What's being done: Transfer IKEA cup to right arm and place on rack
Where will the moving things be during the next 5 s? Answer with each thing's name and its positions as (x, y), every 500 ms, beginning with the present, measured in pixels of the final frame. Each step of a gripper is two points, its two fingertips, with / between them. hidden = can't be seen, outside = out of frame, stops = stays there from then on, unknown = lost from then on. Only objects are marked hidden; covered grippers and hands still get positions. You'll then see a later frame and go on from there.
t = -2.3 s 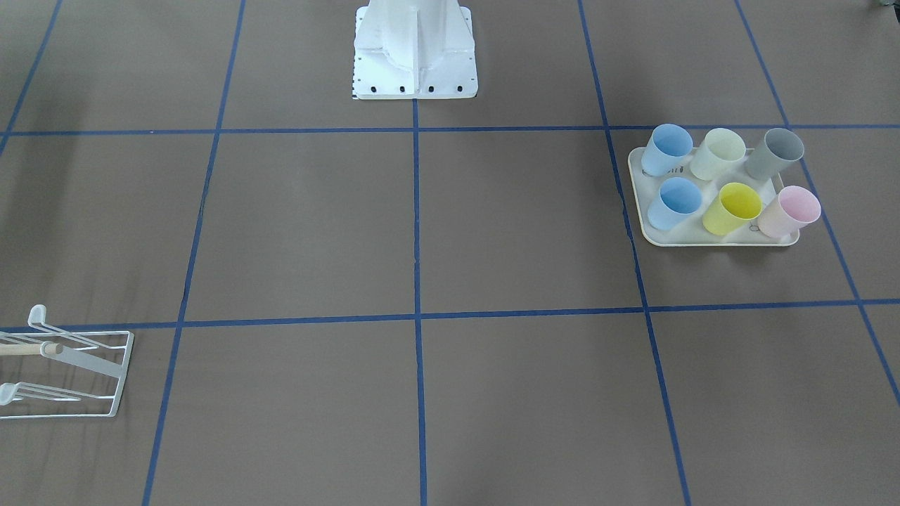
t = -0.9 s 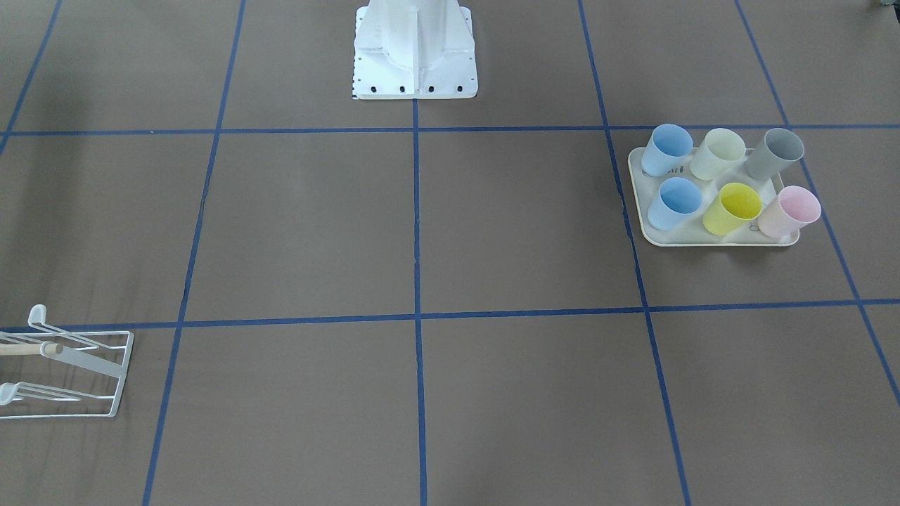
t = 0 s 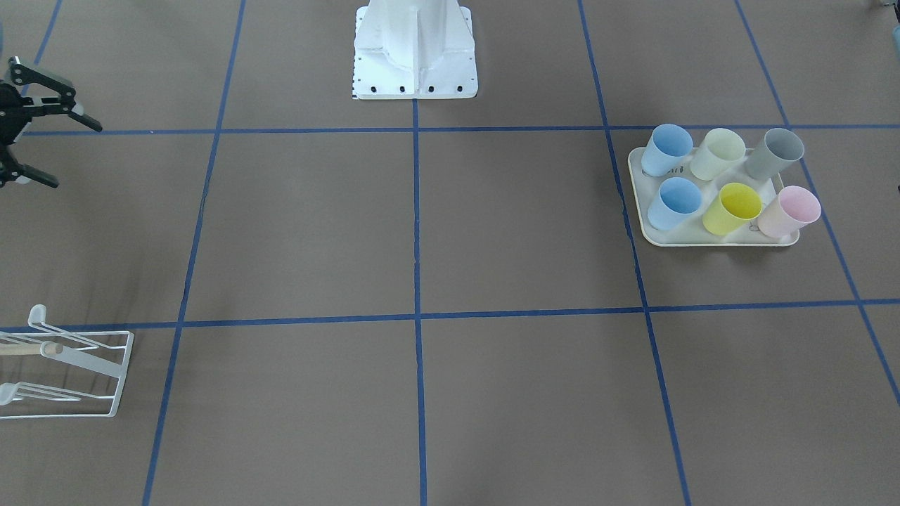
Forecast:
pink cup: (789, 211) (789, 211) (789, 211) (789, 211) (789, 211) (789, 211) (789, 211) (788, 210) (779, 196) (762, 168) (746, 141)
robot's left gripper: outside outside/(879, 196) (895, 204)/(847, 196) (869, 204)/(825, 195) (862, 207)/(819, 199) (834, 209)/(812, 205) (823, 210)/(810, 207) (816, 209)/(815, 208) (831, 205)/(830, 205) (866, 188)/(865, 188) (838, 148)/(837, 147)
robot's right gripper: (100, 130)/(61, 181) (189, 130)/(153, 181) (275, 133)/(240, 184) (309, 129)/(280, 179) (327, 131)/(299, 179) (328, 131)/(300, 179) (327, 131)/(299, 179) (330, 125)/(302, 174) (339, 117)/(314, 167) (363, 97)/(344, 148) (387, 94)/(370, 144)

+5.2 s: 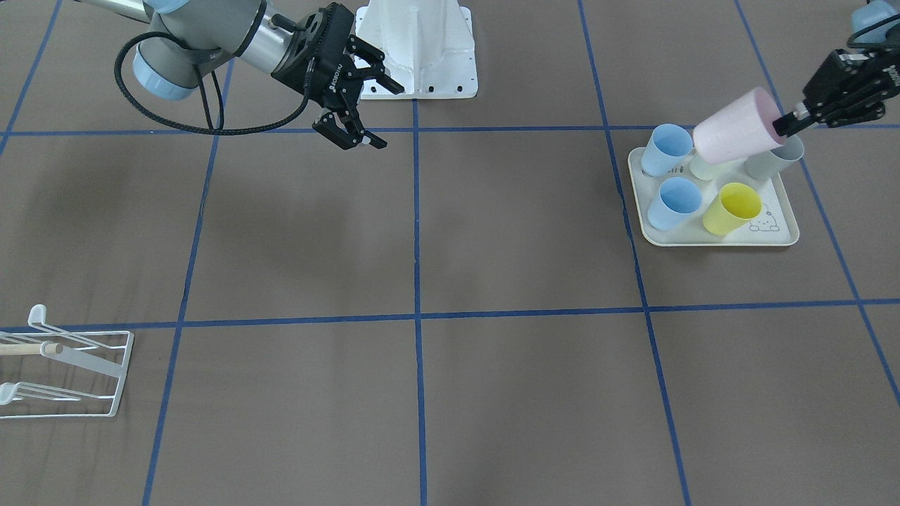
pink cup: (738, 128) (632, 118) (525, 105) (477, 100) (457, 97) (436, 95) (429, 94) (427, 94) (421, 105) (407, 129) (384, 160)
robot's left gripper: (780, 133)/(779, 133) (665, 129)/(665, 128) (553, 119)/(552, 118) (493, 104)/(493, 104) (473, 104)/(472, 103) (466, 105)/(465, 105) (461, 104)/(461, 104) (460, 104)/(460, 104) (464, 106)/(453, 96) (498, 130)/(469, 106) (544, 167)/(504, 150)
robot's right gripper: (399, 93)/(384, 143) (412, 92)/(400, 141) (420, 89)/(408, 138) (425, 85)/(412, 134) (427, 85)/(413, 133) (430, 83)/(416, 132) (431, 84)/(417, 130) (432, 90)/(422, 126) (432, 90)/(422, 126) (425, 101)/(414, 136) (391, 156)/(374, 190)

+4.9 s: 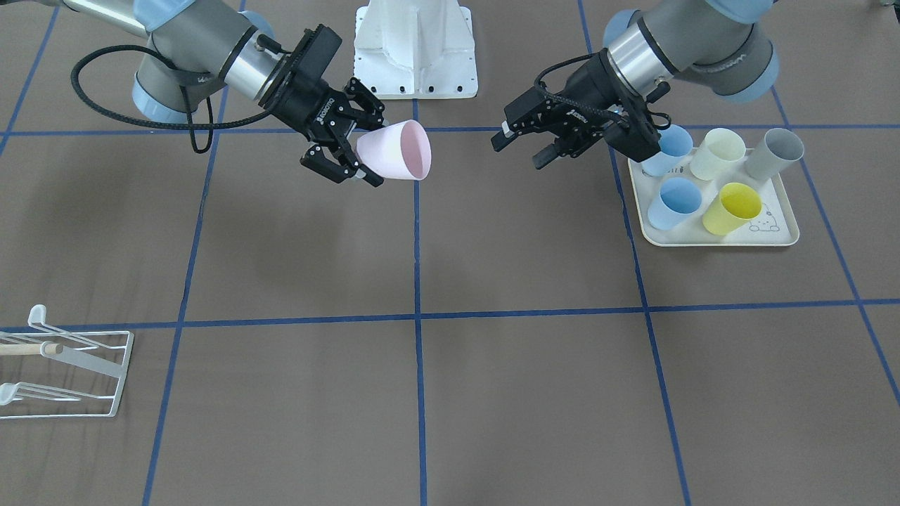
pink cup: (395, 150) (301, 227) hidden hidden hidden hidden hidden hidden hidden hidden hidden
robot's left gripper: (535, 164)/(497, 146) (640, 185)/(586, 171) (787, 193)/(723, 178) (809, 192)/(744, 176) (805, 192)/(742, 176) stops
robot's right gripper: (397, 148)/(380, 182) (325, 219)/(303, 250) (148, 292)/(121, 323) outside outside outside outside outside outside outside outside

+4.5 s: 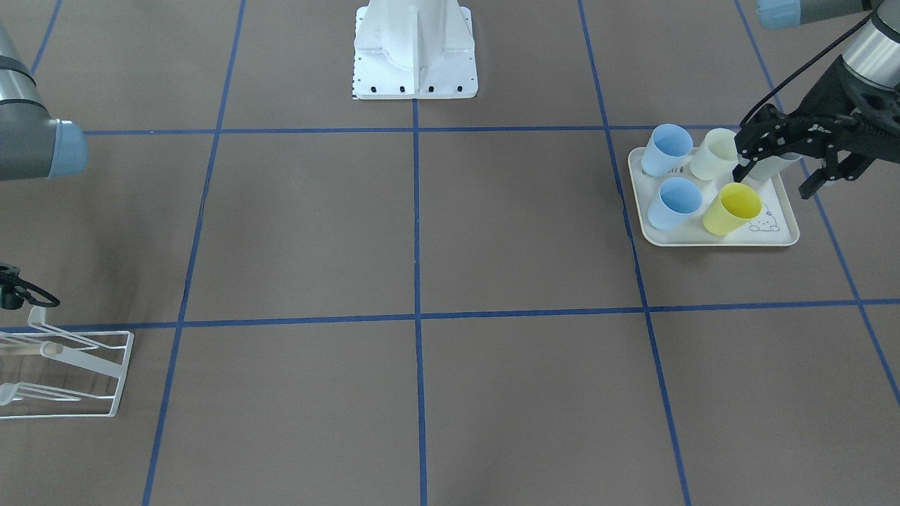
robot's left gripper: (800, 194)/(738, 178) (800, 195)/(738, 179) (800, 196)/(738, 180) (800, 196)/(738, 180) (800, 196)/(738, 180) (800, 196)/(739, 180) (800, 196)/(738, 180) (804, 197)/(742, 180) (826, 206)/(765, 189) (838, 217)/(784, 204) (824, 220)/(775, 211)
robot's right gripper: outside outside outside outside outside outside outside outside (81, 300)/(42, 332) (189, 249)/(136, 290) (231, 233)/(182, 273)

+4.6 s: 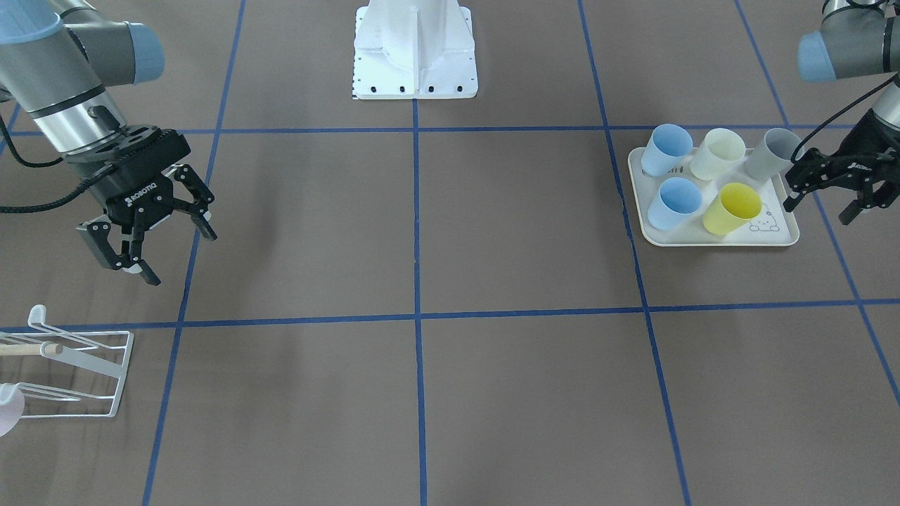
yellow cup: (733, 209) (733, 212) (733, 214) (733, 216) (733, 211) (740, 199) (753, 183) (733, 165) (645, 145) (557, 125) (491, 127)
robot's left gripper: (840, 221)/(788, 208) (807, 219)/(760, 211) (787, 215)/(744, 209) (766, 212)/(758, 211) (762, 207)/(762, 207) (762, 202)/(762, 202) (781, 184)/(780, 184) (795, 163)/(794, 163) (714, 145)/(714, 145) (596, 128)/(596, 128) (523, 132)/(522, 131)
robot's right gripper: (210, 241)/(158, 282) (233, 232)/(184, 272) (234, 232)/(185, 272) (236, 231)/(188, 271) (236, 231)/(189, 271) (246, 229)/(200, 269) (288, 214)/(251, 254) (339, 196)/(309, 236) (382, 183)/(358, 223) (402, 171)/(379, 212) (416, 155)/(394, 196)

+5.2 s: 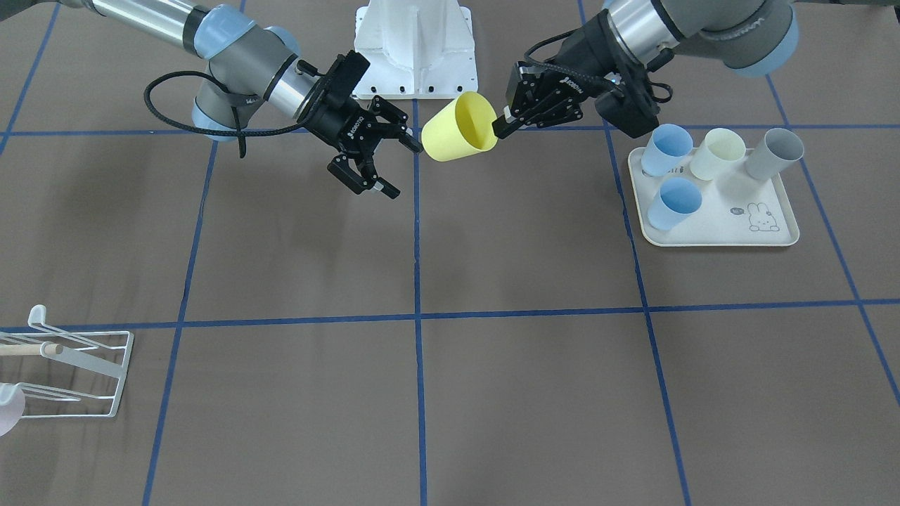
yellow cup: (460, 128) (447, 135) (434, 142) (422, 149) (423, 147) (412, 161) (395, 183) (376, 206) (278, 243) (178, 283) (76, 325)
robot's left gripper: (498, 132)/(498, 132) (468, 138)/(467, 138) (460, 152)/(460, 152) (457, 152)/(457, 152) (457, 152)/(457, 151) (460, 150)/(452, 146) (497, 161)/(458, 144) (579, 191)/(531, 179) (728, 197)/(671, 184) (853, 195)/(787, 181) (861, 187)/(796, 172)
robot's right gripper: (420, 152)/(398, 193) (423, 149)/(400, 190) (427, 146)/(404, 188) (430, 145)/(407, 186) (431, 150)/(414, 183) (430, 151)/(414, 181) (422, 160)/(406, 189) (380, 212)/(360, 240) (291, 255)/(270, 279) (99, 300)/(87, 325) outside

